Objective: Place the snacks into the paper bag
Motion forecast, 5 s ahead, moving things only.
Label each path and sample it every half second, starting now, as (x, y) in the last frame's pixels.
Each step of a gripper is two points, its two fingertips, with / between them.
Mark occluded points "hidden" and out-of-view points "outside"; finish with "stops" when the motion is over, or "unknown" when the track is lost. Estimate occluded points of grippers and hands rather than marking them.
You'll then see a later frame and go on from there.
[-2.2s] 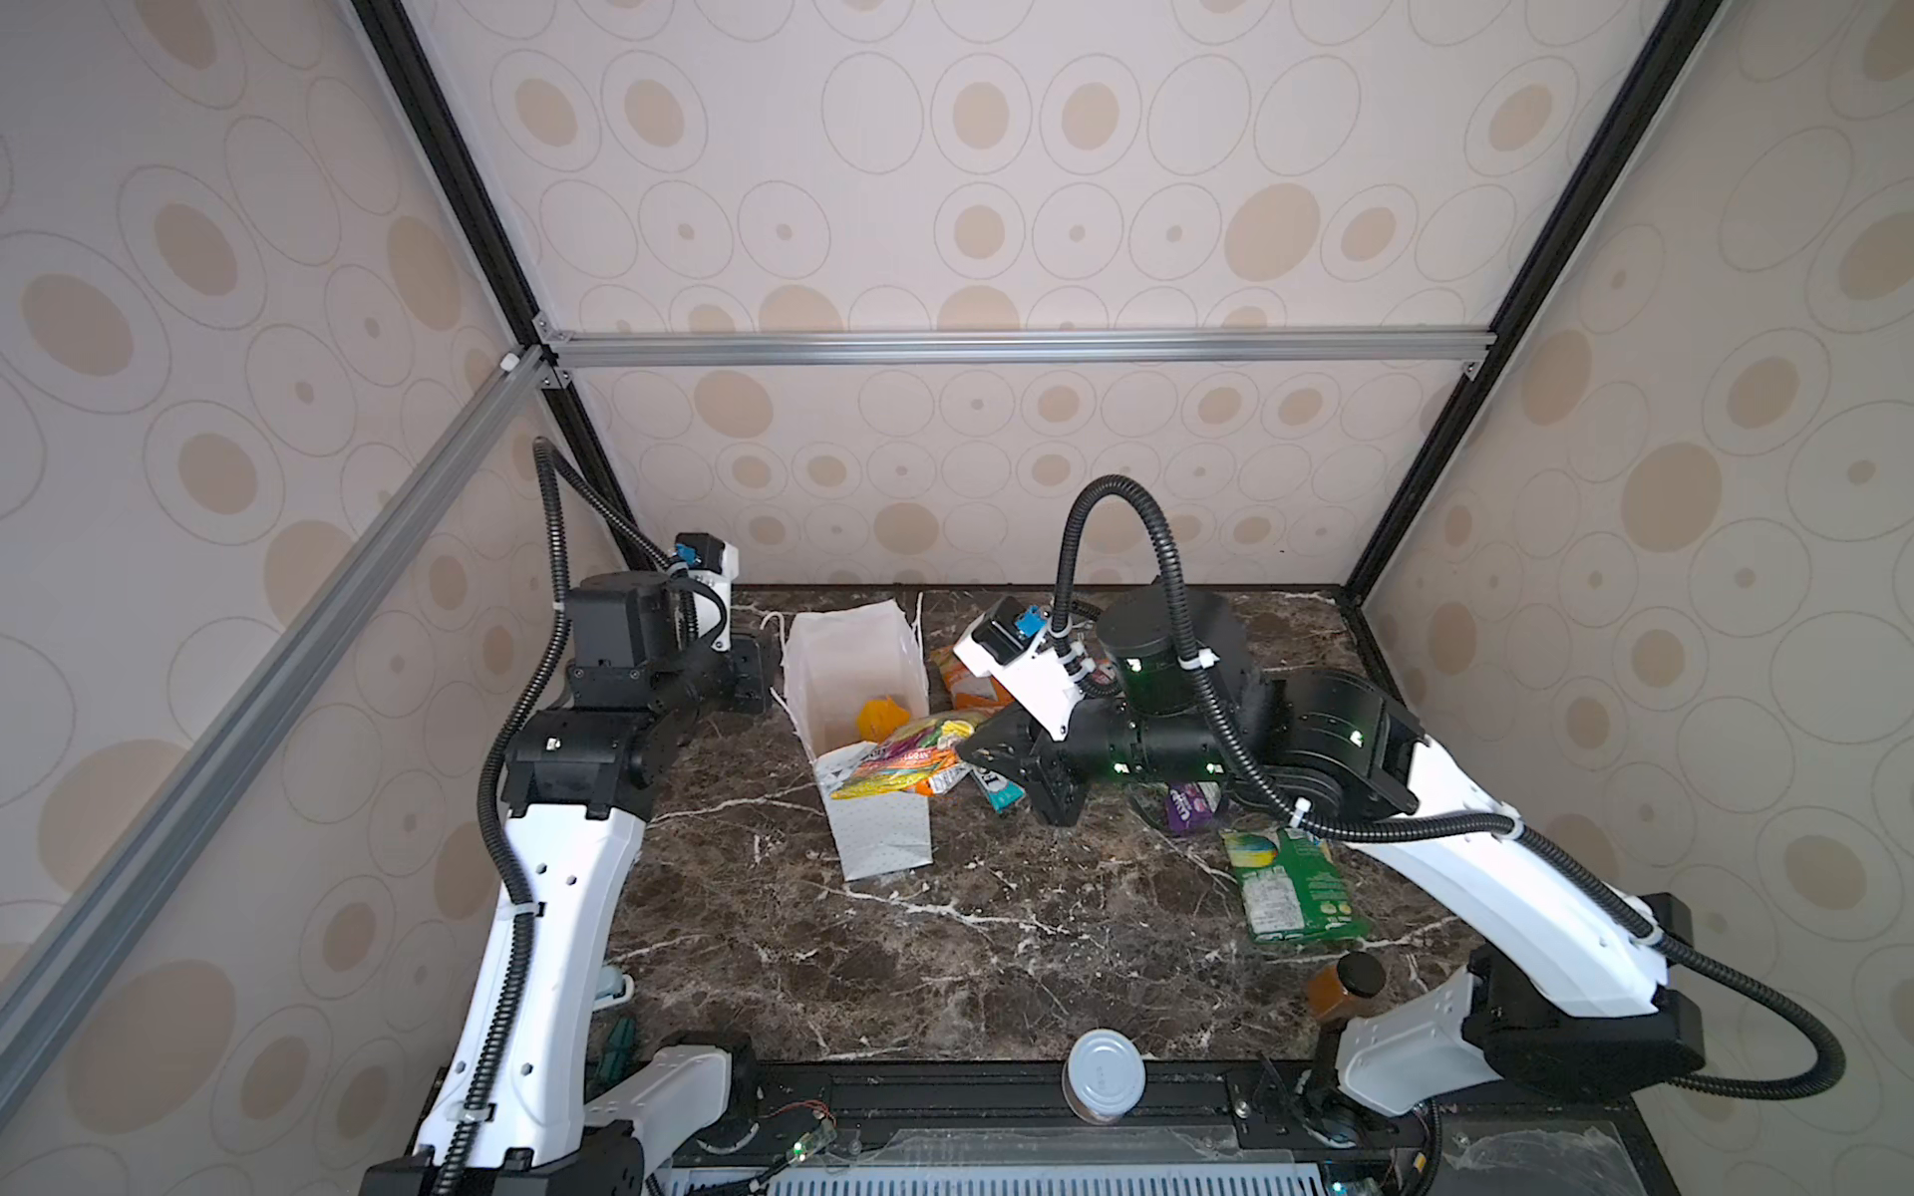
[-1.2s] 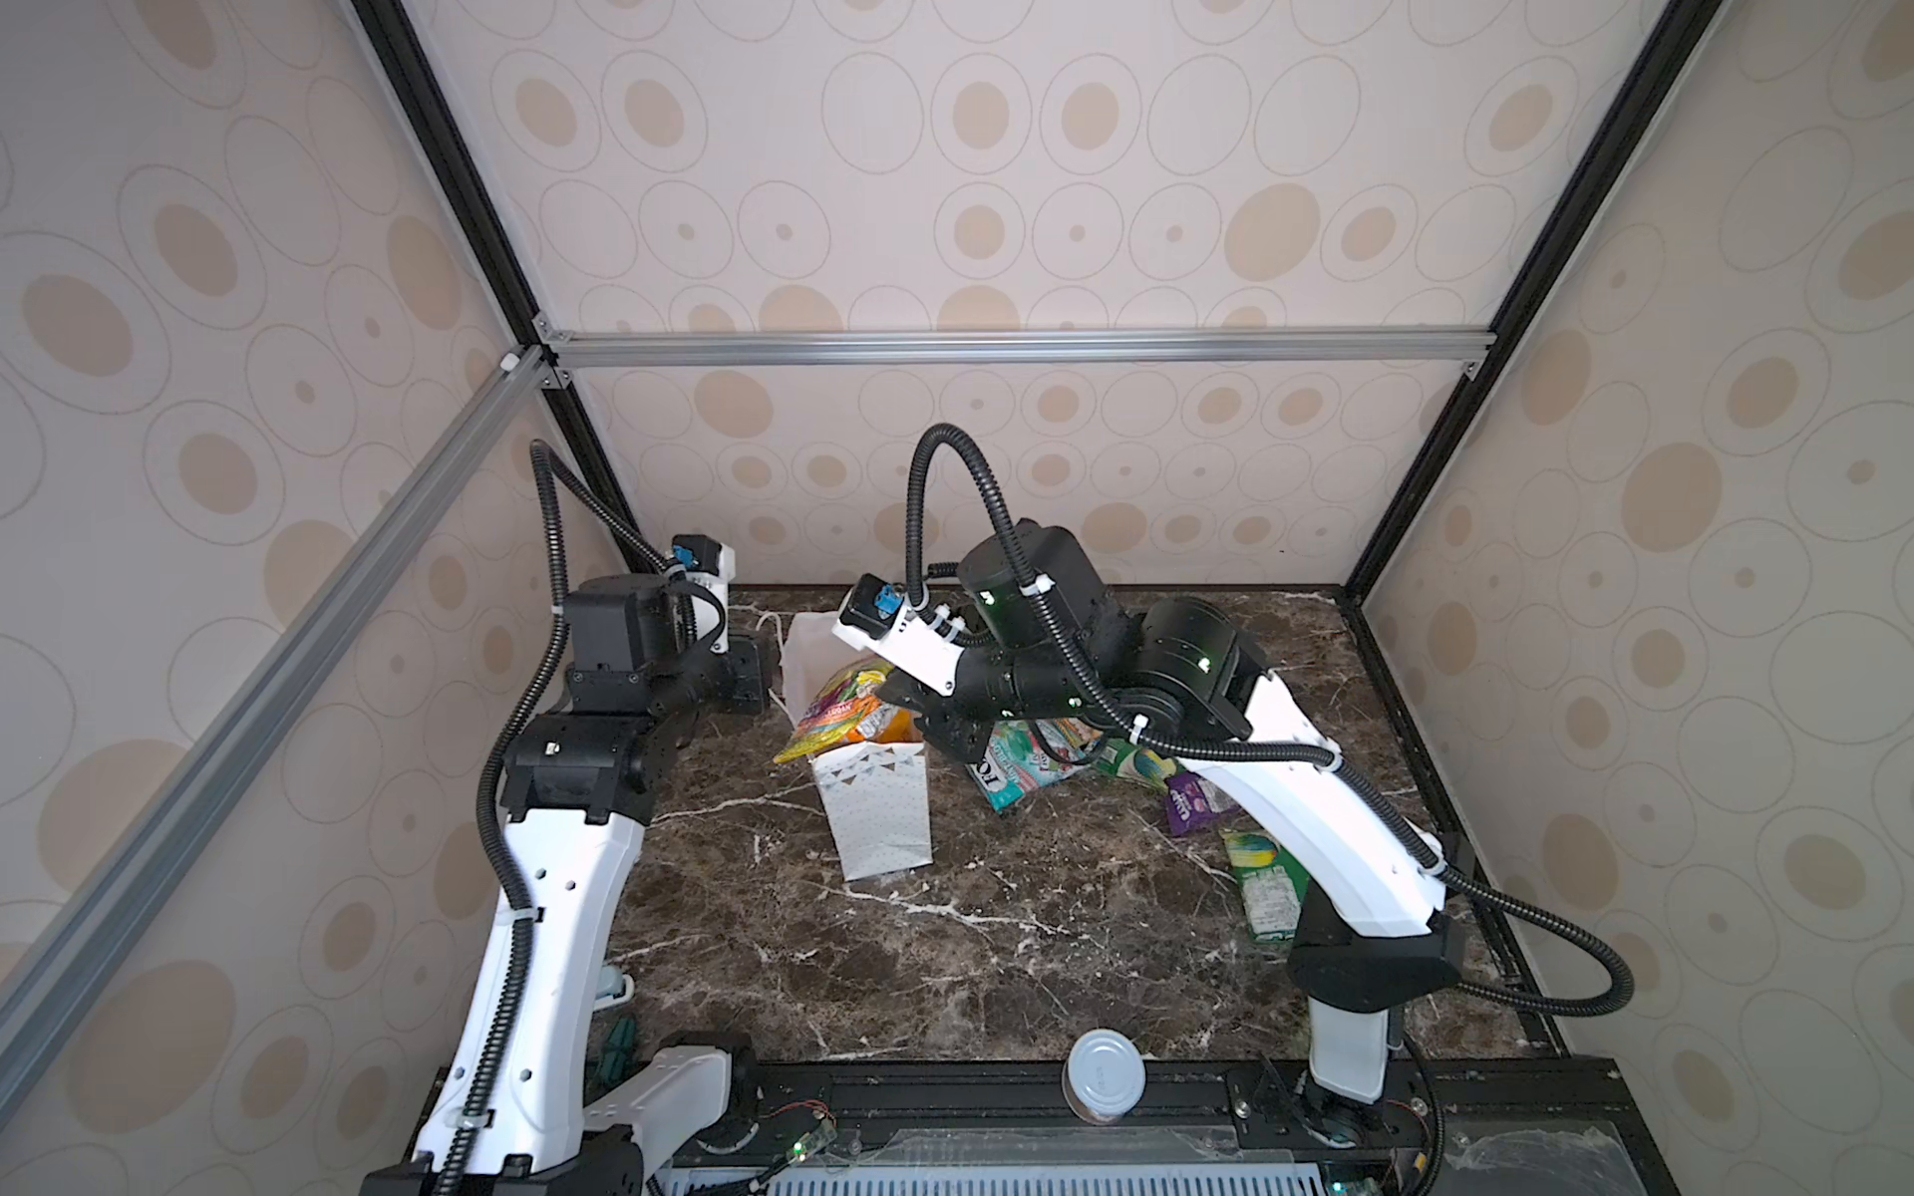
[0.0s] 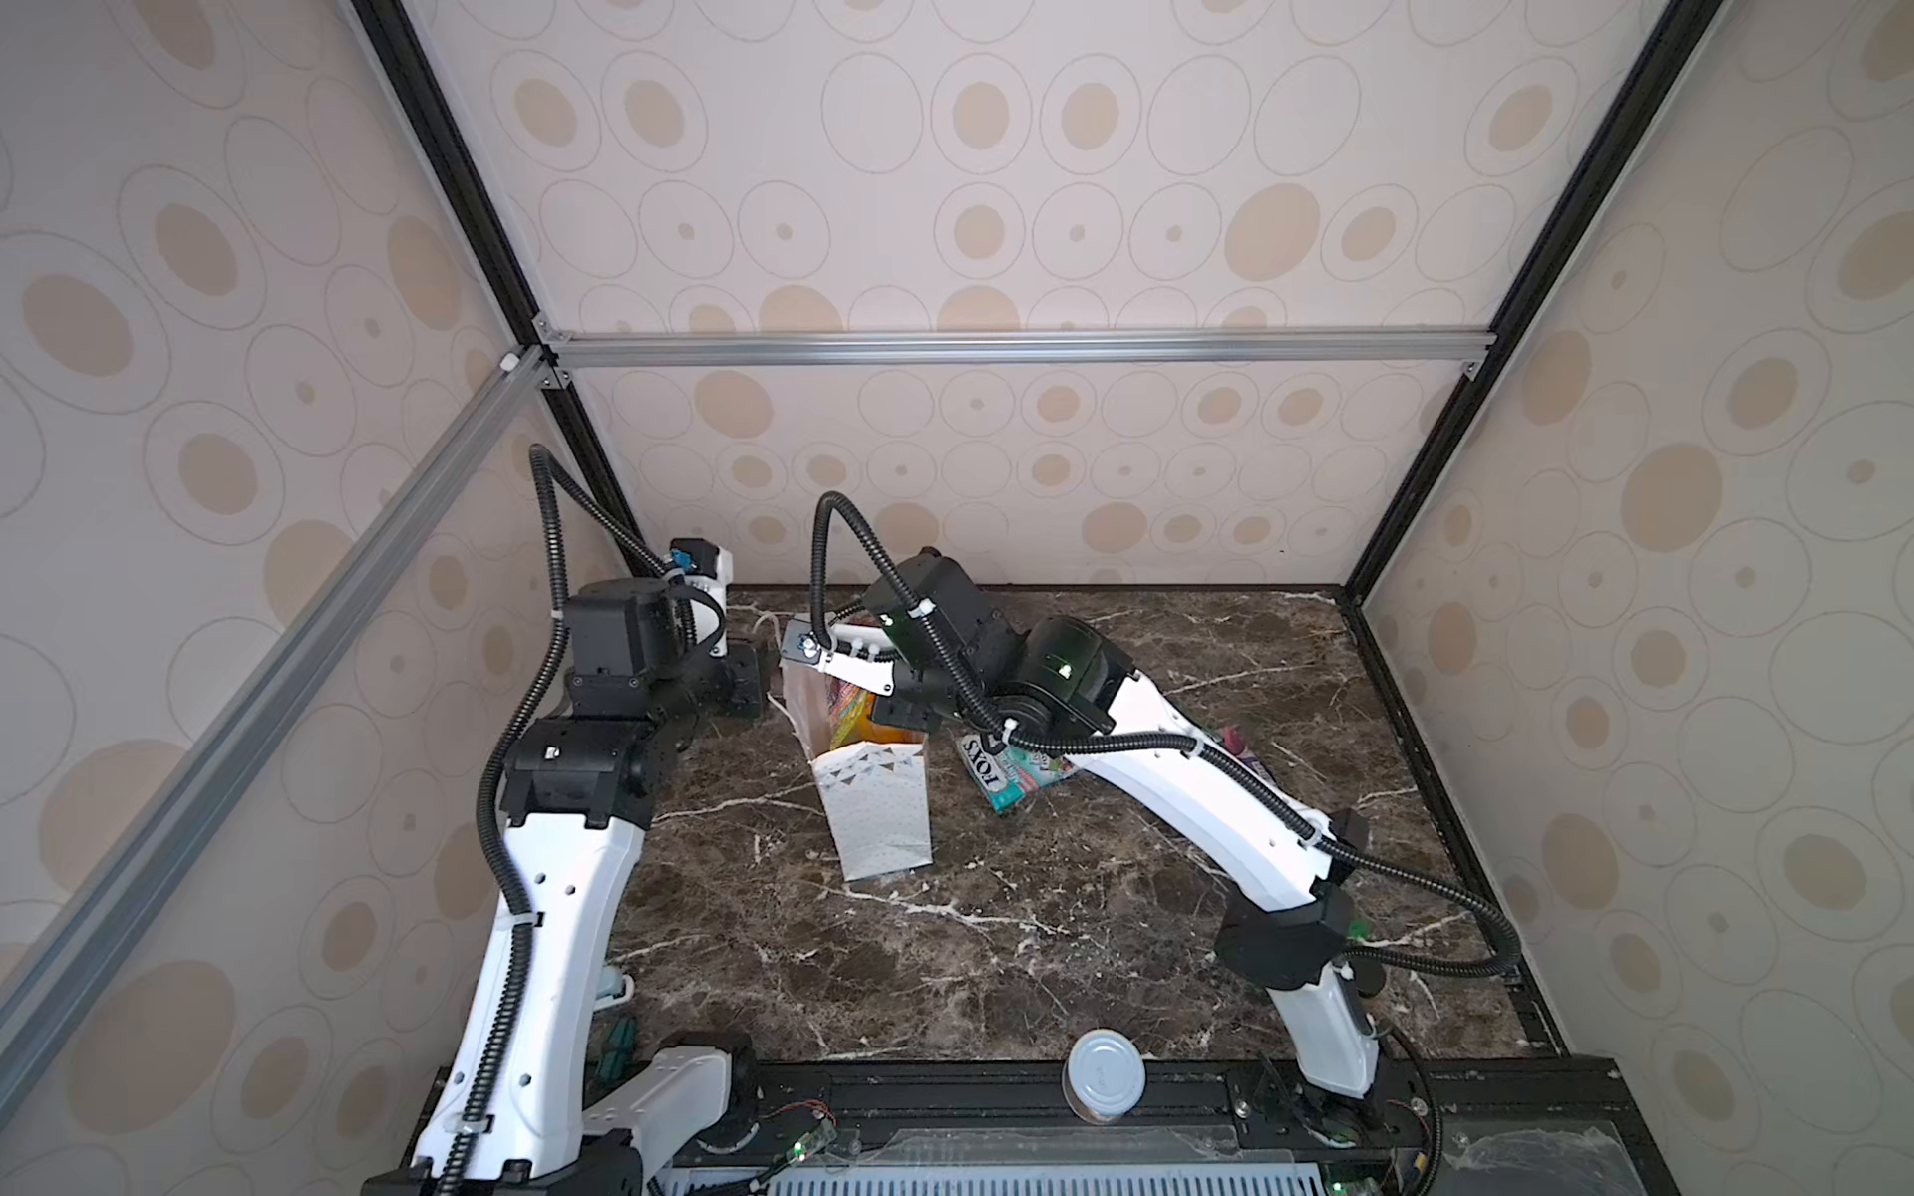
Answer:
right gripper: (858, 697)/(858, 706) (858, 700)/(858, 709) (853, 704)/(853, 713) (848, 708)/(848, 717) (843, 712)/(843, 721) (858, 701)/(843, 730) (924, 692)/(910, 724) (1069, 742)/(1057, 773) (1154, 788)/(1145, 821) (1177, 801)/(1174, 841) (1201, 801)/(1200, 846)

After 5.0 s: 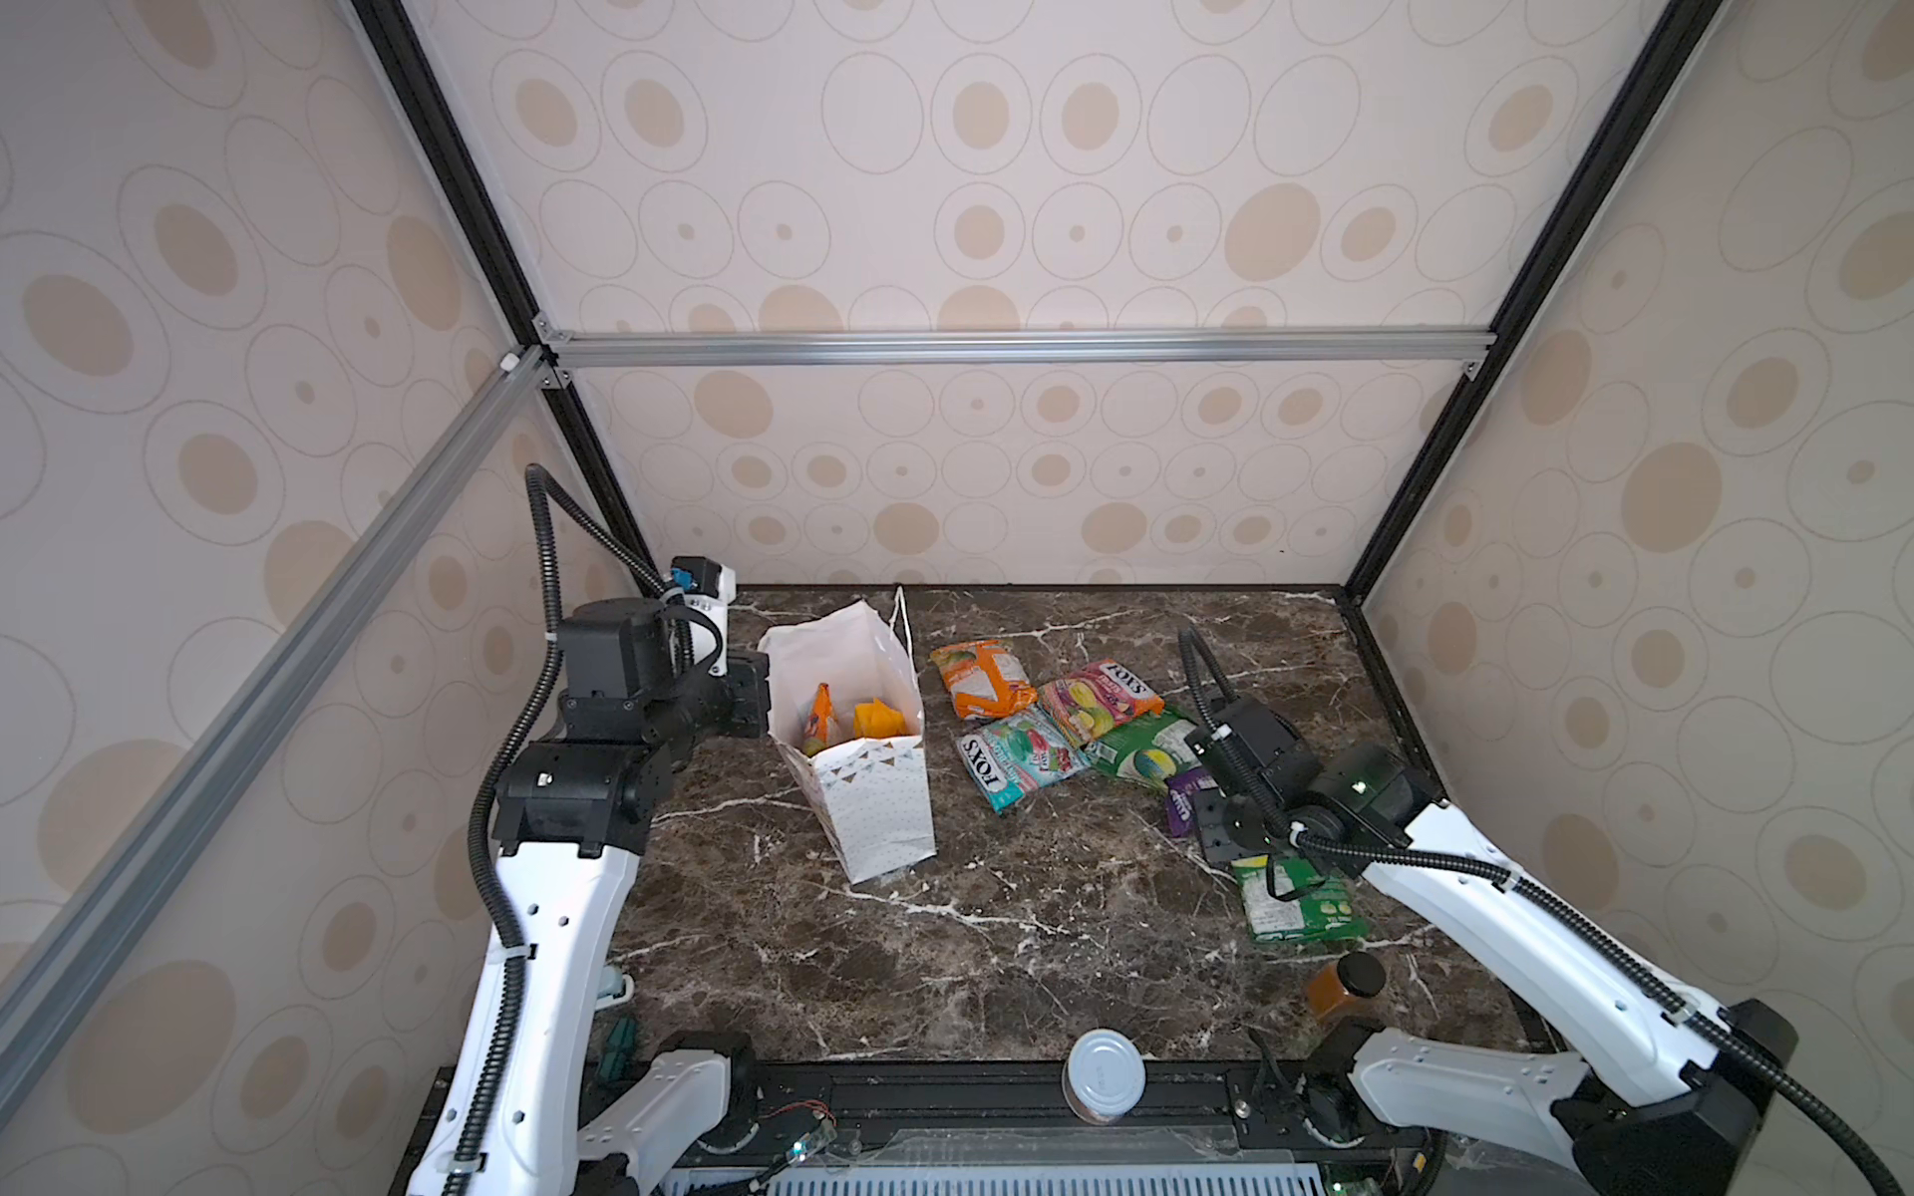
green snack packet: (1292, 885) (1292, 885) (1292, 885) (1292, 885) (1292, 885) (1276, 885) (1217, 885) (1151, 875) (1115, 863) stops
right gripper: (1202, 801)/(1202, 846) (1224, 805)/(1228, 848) (1249, 813)/(1259, 853) (1267, 821)/(1282, 858) (1263, 825)/(1278, 858) (1252, 825)/(1267, 856) (1189, 822)/(1204, 853) (1125, 808)/(1138, 841) (1138, 813)/(1147, 848) (1191, 841)/(1197, 877) (1187, 844)/(1193, 878)

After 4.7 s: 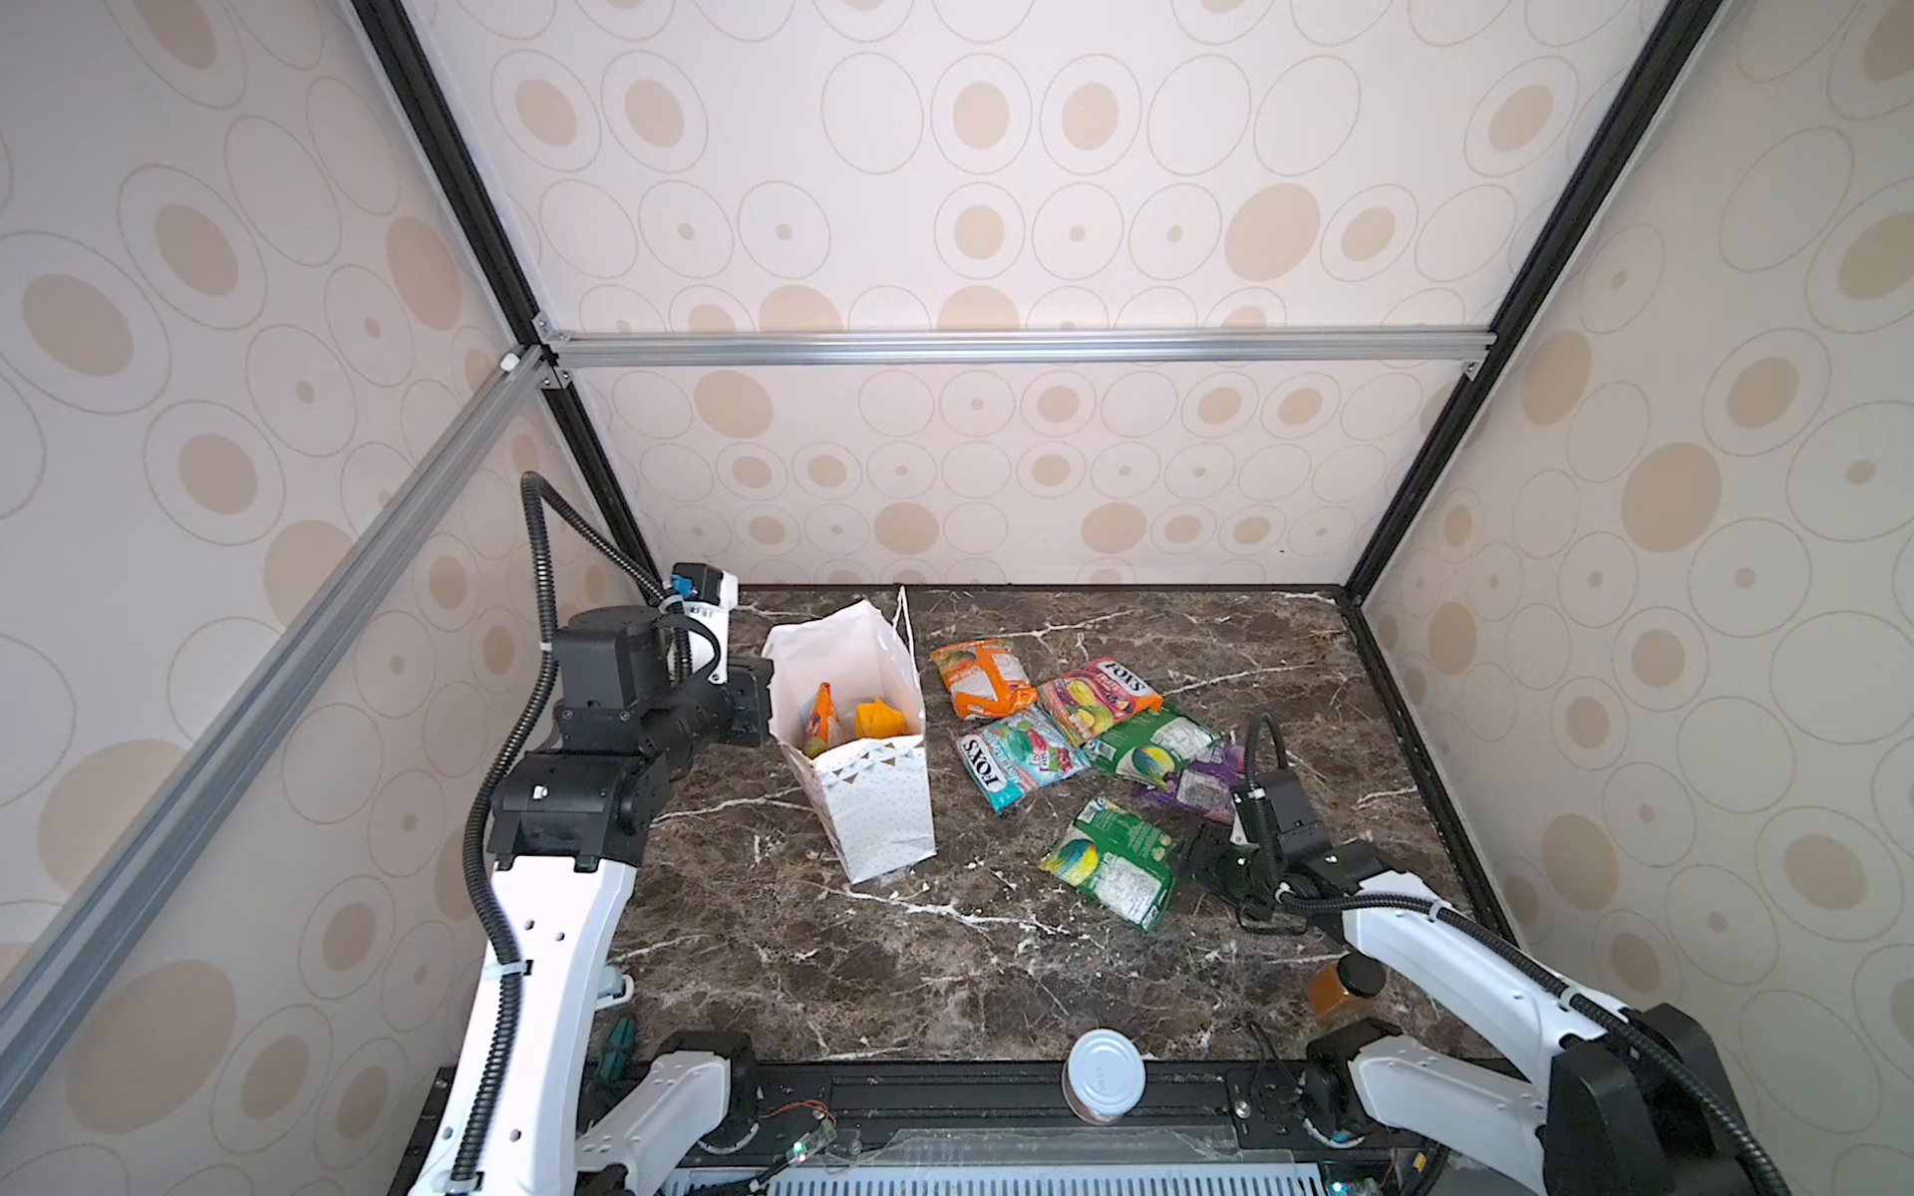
green snack packet: (1115, 861) (1115, 861) (1115, 861) (1113, 864) (1117, 858) (1125, 843) (1138, 826) (1138, 808) (1122, 793) (1092, 779) (1051, 763)
right gripper: (1193, 846)/(1199, 882) (1184, 843)/(1190, 876) (1169, 843)/(1175, 870) (1168, 850)/(1171, 859) (1172, 838)/(1175, 847) (1170, 814)/(1173, 823) (1168, 792)/(1170, 801) (1156, 776)/(1159, 785) (1134, 763)/(1137, 772) (1106, 751)/(1109, 760) (1070, 736)/(1073, 744)

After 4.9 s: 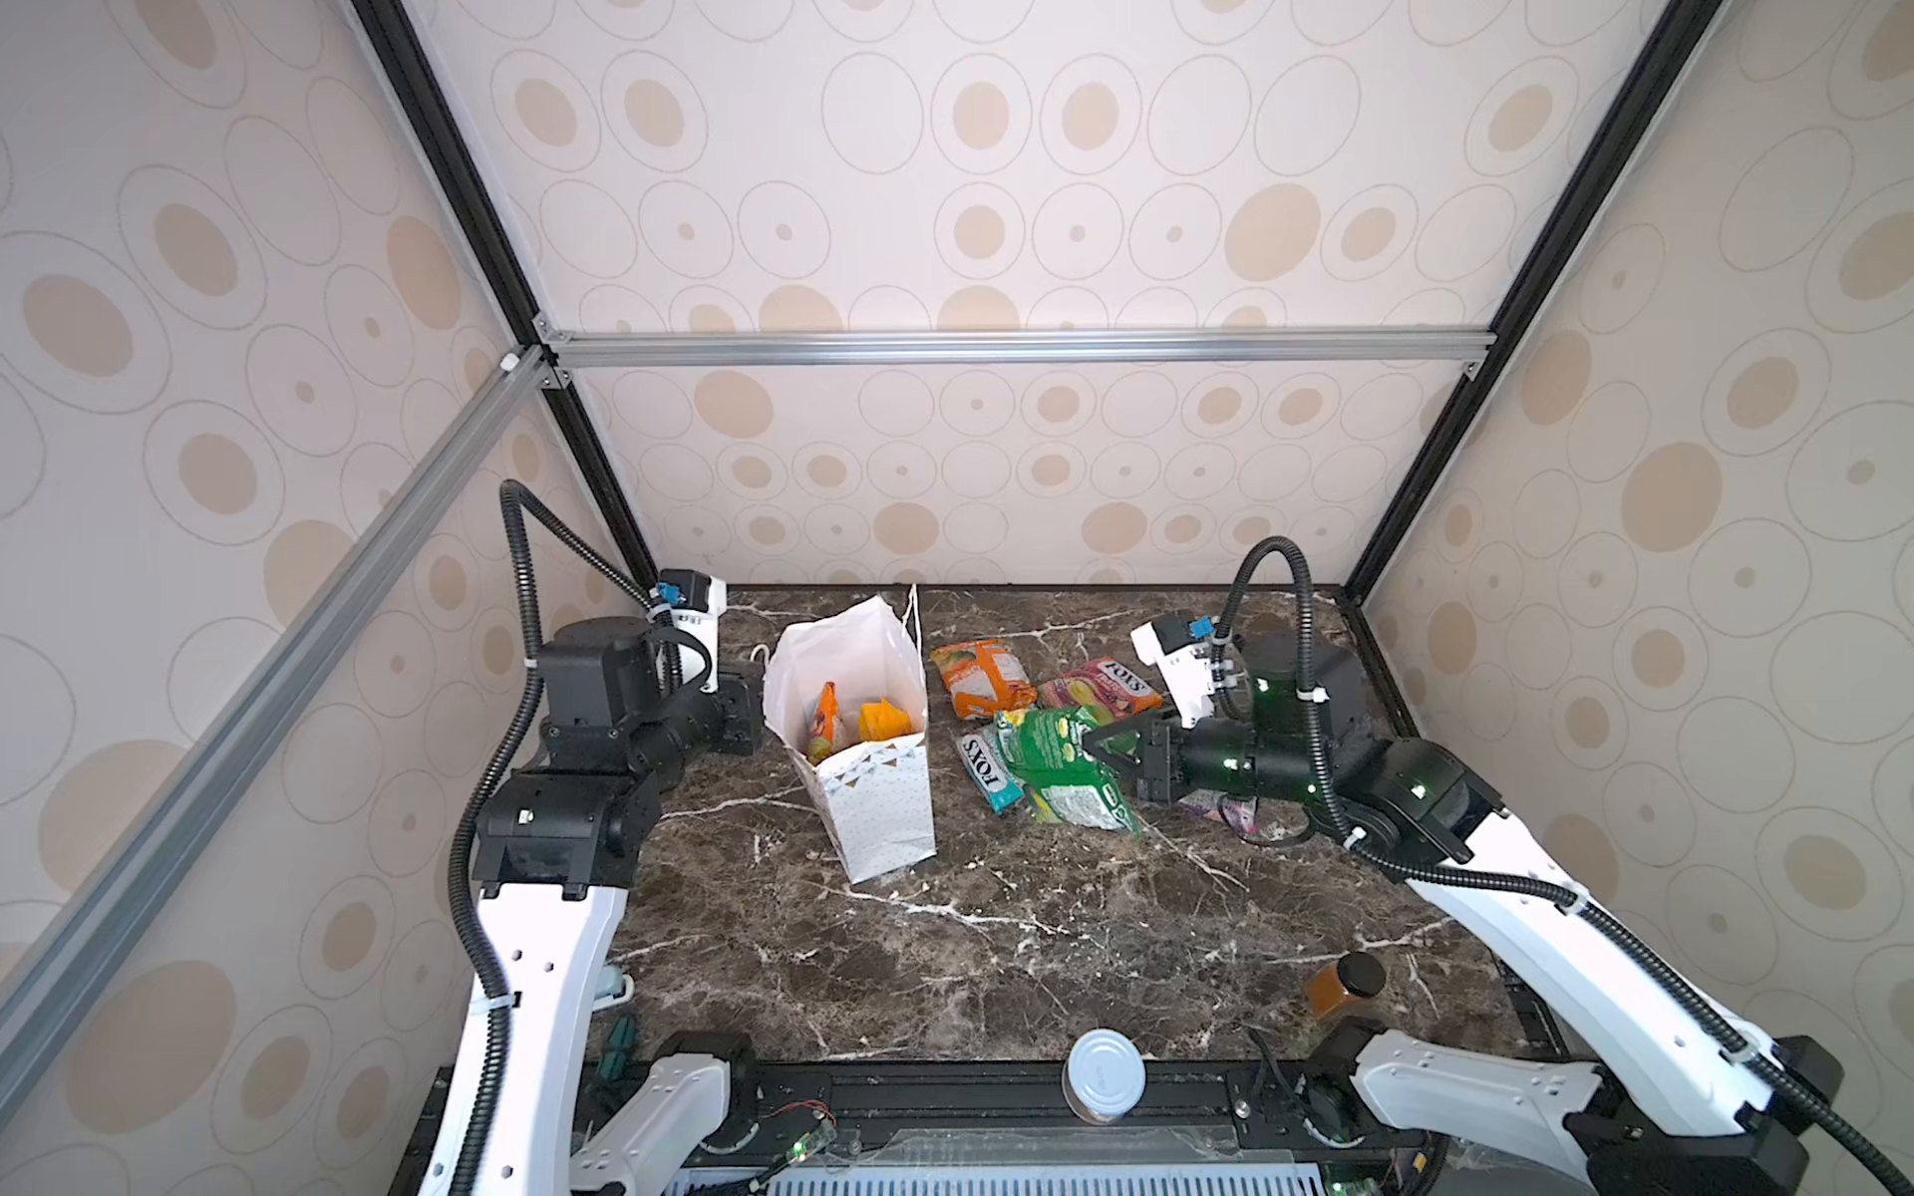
green snack packet: (1062, 765) (1011, 753) (973, 739) (932, 707) (890, 645) (858, 629) (860, 640) (864, 650) (868, 661) (871, 675) (880, 697)
right gripper: (1080, 739)/(1083, 747) (1032, 724)/(1035, 733) (994, 709)/(997, 718) (954, 680)/(957, 689) (911, 626)/(914, 635) (876, 613)/(879, 622) (870, 637)/(873, 646) (867, 656)/(870, 665) (866, 666)/(869, 675) (864, 673)/(865, 685) (866, 673)/(856, 697)

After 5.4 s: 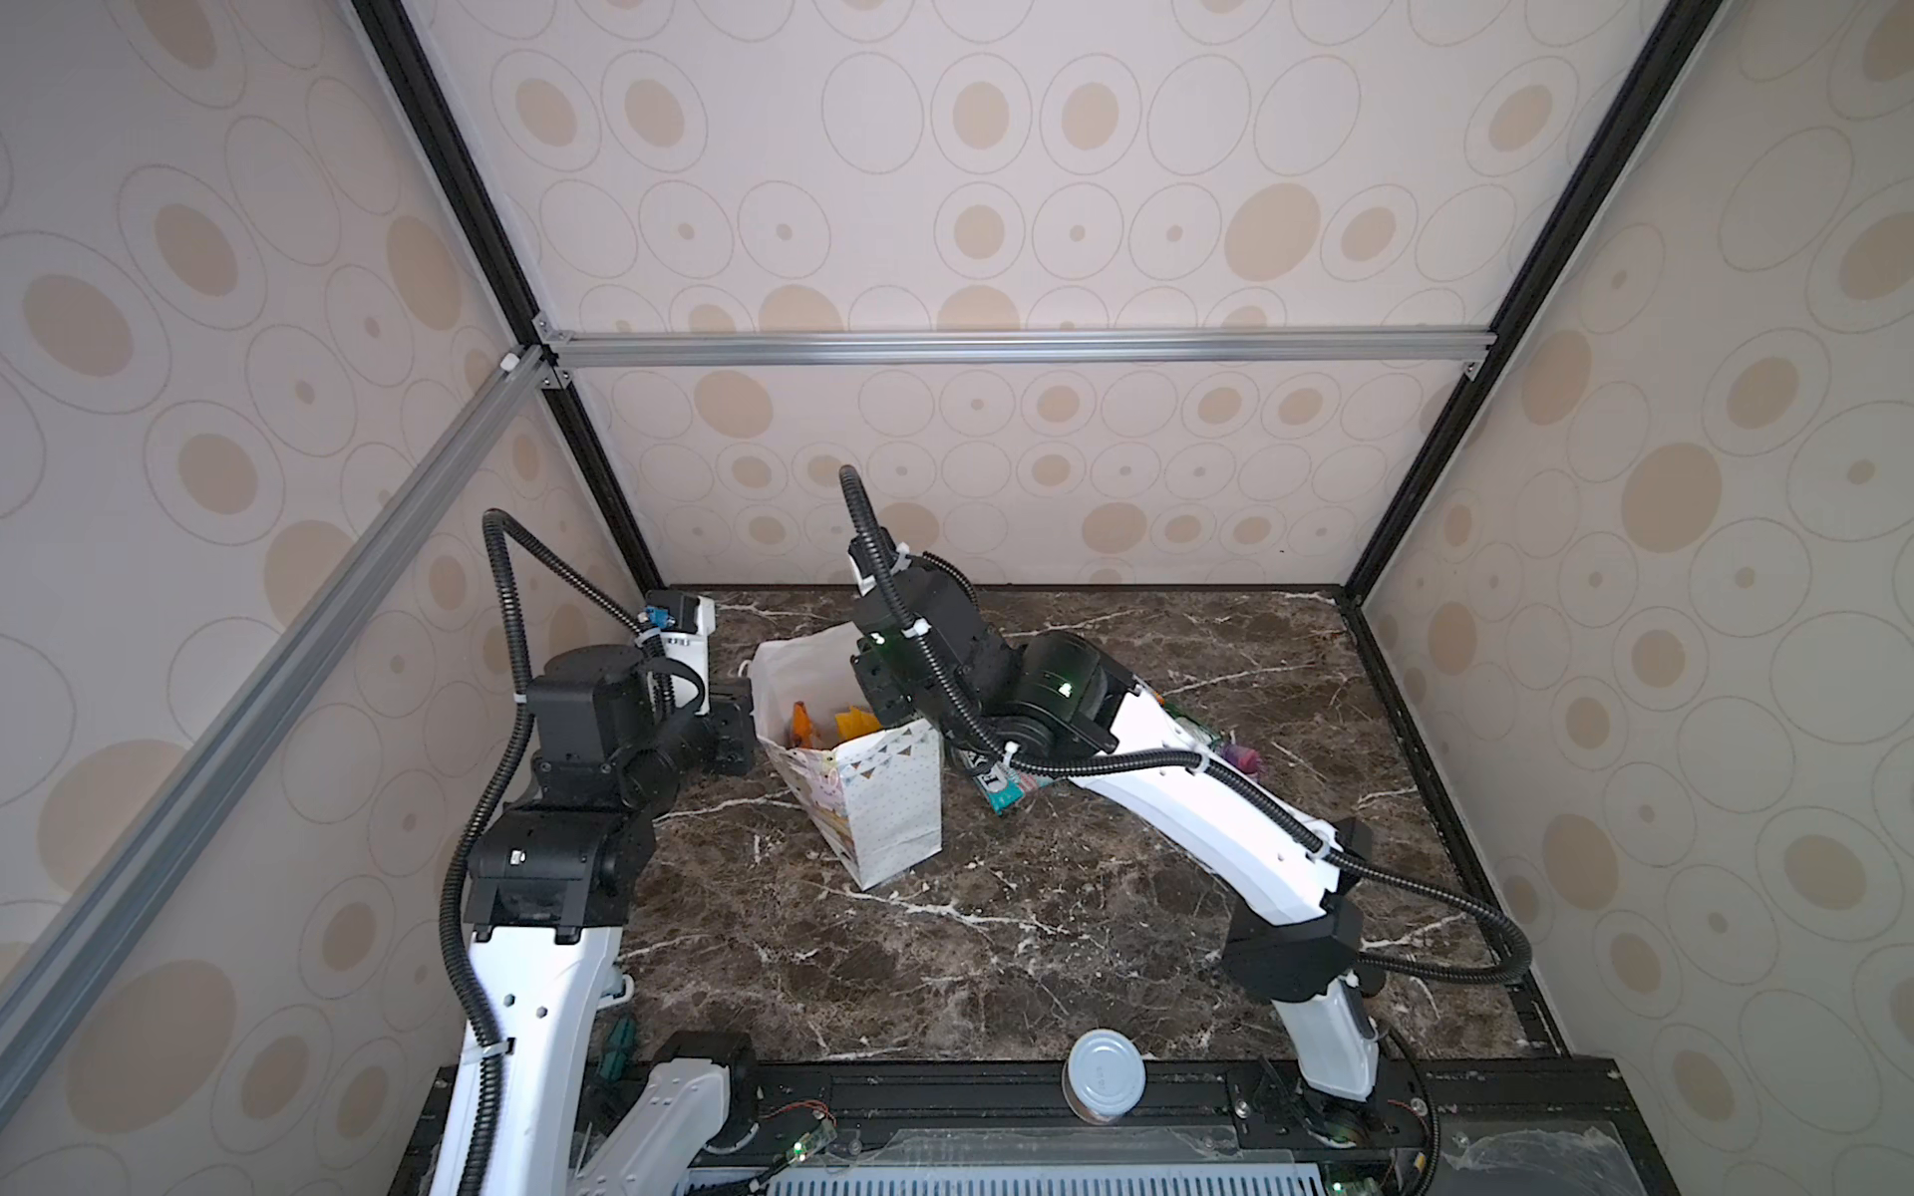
yellow-orange snack packet: (802, 736) (802, 736) (802, 736) (802, 736) (802, 736) (802, 736) (802, 736) (802, 736) (810, 735) (843, 733) (843, 733)
green snack packet: (894, 712) (900, 715) (900, 715) (900, 715) (900, 715) (900, 715) (900, 715) (900, 715) (908, 720) (939, 742) (939, 742)
right gripper: (870, 661)/(858, 688) (939, 622)/(930, 649) (945, 622)/(936, 649) (945, 617)/(936, 643) (945, 613)/(936, 637) (951, 612)/(944, 637) (957, 606)/(948, 634) (936, 613)/(928, 638) (949, 629)/(946, 641) (978, 654)/(974, 671) (1067, 666)/(1062, 697)

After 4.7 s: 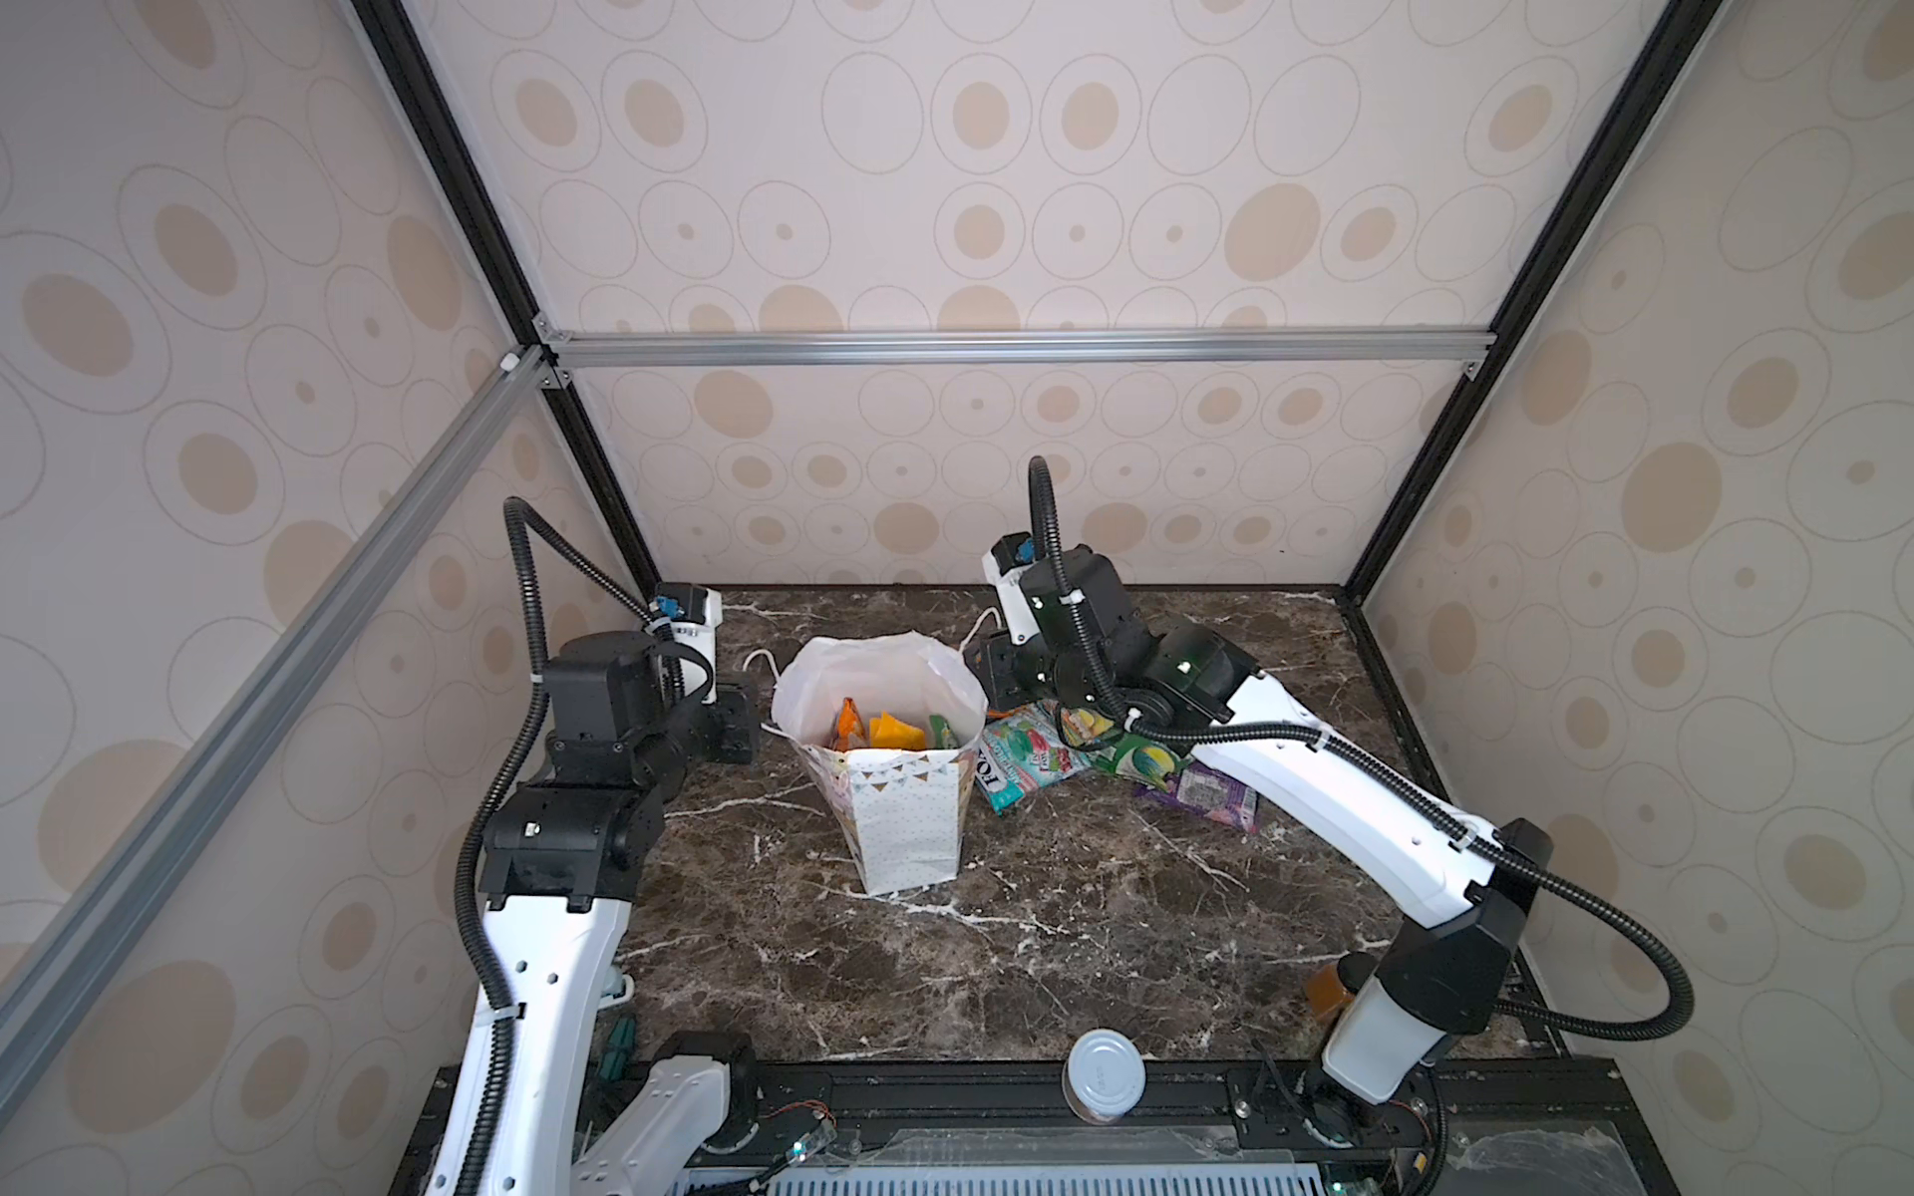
right gripper: (984, 649)/(978, 673) (1108, 675)/(1104, 709) (1211, 724)/(1210, 762) (1253, 769)/(1253, 805) (1255, 783)/(1255, 819) (1248, 783)/(1250, 819) (1239, 783)/(1242, 819) stops

